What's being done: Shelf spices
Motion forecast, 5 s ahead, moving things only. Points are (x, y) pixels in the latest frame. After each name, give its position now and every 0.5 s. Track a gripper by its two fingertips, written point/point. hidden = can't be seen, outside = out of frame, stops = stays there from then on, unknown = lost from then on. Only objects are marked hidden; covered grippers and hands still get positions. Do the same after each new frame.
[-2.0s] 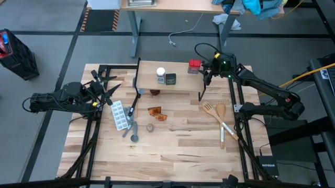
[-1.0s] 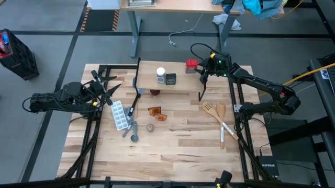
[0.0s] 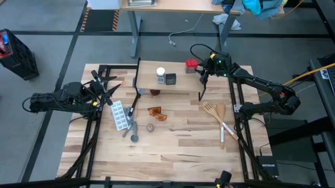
red-lidded spice container: (191, 66) (191, 66) (188, 68) (188, 68) (187, 69) (186, 71) (186, 72) (182, 82) (171, 121) (169, 133) (169, 133)
orange wedge-shaped packet: (161, 117) (161, 117) (161, 117) (161, 117) (161, 117) (161, 117) (161, 117) (161, 117) (157, 127) (156, 130) (156, 131)
robot's right gripper: (195, 70)/(198, 65) (193, 71)/(197, 62) (190, 72)/(193, 61) (189, 72)/(192, 62) (189, 72)/(191, 65) (189, 73)/(190, 67) (190, 74)/(190, 69) (186, 83)/(187, 77) (185, 92)/(185, 92) (184, 99)/(184, 98) (187, 115)/(186, 114)

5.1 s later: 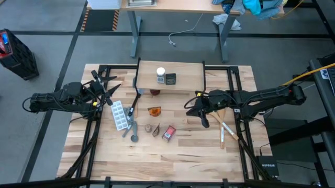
robot's left gripper: (118, 77)/(121, 84) (118, 77)/(121, 84) (128, 90)/(130, 96) (140, 110)/(141, 116) (144, 130)/(144, 131) (150, 131)/(150, 131) (152, 128)/(152, 128) (152, 129)/(152, 129) (153, 132)/(153, 132) (158, 135)/(158, 135) (158, 134)/(158, 134)
robot's right gripper: (186, 115)/(186, 114) (186, 113)/(186, 112) (182, 119)/(182, 118) (180, 125)/(180, 124) (177, 124)/(176, 123) (172, 128)/(172, 127) (165, 129)/(165, 129) (160, 127)/(160, 127) (158, 124)/(158, 124) stops

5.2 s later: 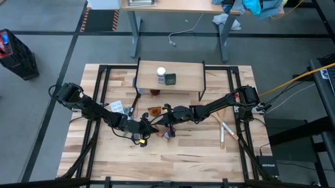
robot's left gripper: (159, 132)/(159, 132) (160, 129)/(160, 129) (160, 125)/(160, 125) (160, 123)/(160, 124) (160, 124)/(160, 124) (160, 125)/(160, 126) (159, 127)/(159, 127) (157, 126)/(157, 126) (155, 129)/(155, 129) (152, 136)/(152, 136) (158, 141)/(158, 141)
robot's right gripper: (156, 123)/(156, 123) (152, 128)/(152, 128) (151, 125)/(151, 125) (151, 124)/(151, 124) (151, 125)/(151, 125) (152, 124)/(152, 124) (152, 124)/(152, 123) (153, 121)/(153, 120) (160, 118)/(160, 118) (170, 120)/(170, 120) (174, 123)/(174, 122)

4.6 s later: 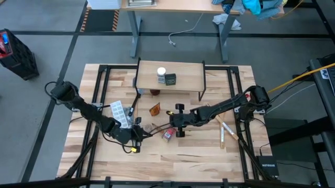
robot's left gripper: (153, 136)/(152, 136) (160, 142)/(160, 142) (165, 141)/(165, 141) (164, 141)/(164, 142) (164, 142)/(164, 142) (164, 142)/(164, 142) (164, 142)/(164, 142) (163, 142)/(163, 142) (163, 145)/(163, 145) (165, 147)/(165, 147) (169, 147)/(169, 147)
robot's right gripper: (171, 121)/(171, 121) (174, 123)/(174, 123) (172, 125)/(172, 125) (170, 129)/(170, 129) (168, 130)/(168, 130) (167, 133)/(167, 133) (165, 135)/(165, 135) (166, 143)/(166, 143) (167, 141)/(167, 141) (168, 140)/(168, 140) (172, 143)/(172, 143)

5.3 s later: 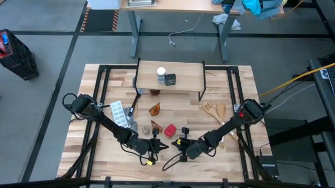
red-lidded spice container: (170, 132) (169, 129) (169, 126) stops
robot's left gripper: (169, 147)/(169, 147) (168, 147)/(168, 147) (168, 147)/(168, 147) (168, 144)/(168, 144) (166, 133)/(166, 134) (166, 114)/(166, 114) (149, 94)/(149, 94) (131, 83)/(131, 84) (118, 75)/(118, 75) stops
robot's right gripper: (171, 143)/(171, 143) (169, 135)/(169, 135) (168, 130)/(168, 130) (169, 136)/(169, 136) (167, 140)/(167, 139) (163, 144)/(162, 137) (167, 124)/(167, 116) (181, 96)/(183, 89) (184, 85)/(187, 78) (178, 85)/(180, 79) (173, 83)/(175, 77)

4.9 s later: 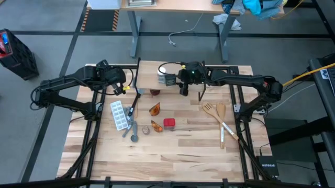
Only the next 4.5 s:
dark green spice tin: (171, 79) (170, 80) (172, 90) (175, 102) (177, 114) (182, 120) (186, 125) (184, 127) stops
robot's left gripper: (117, 74)/(117, 74) (117, 74)/(117, 74) (117, 75)/(117, 75) (117, 76)/(117, 76) (117, 76)/(117, 76) (117, 76)/(117, 76) (120, 75)/(120, 75) (121, 77)/(121, 77) (125, 79)/(125, 79) (138, 74)/(139, 75)
robot's right gripper: (174, 83)/(176, 77) (170, 84)/(170, 78) (169, 83)/(170, 80) (175, 87)/(175, 84) (176, 118)/(176, 114) (185, 126)/(186, 122) (183, 128)/(184, 125) (181, 130)/(183, 126) (180, 133)/(181, 125) (182, 132)/(183, 123)

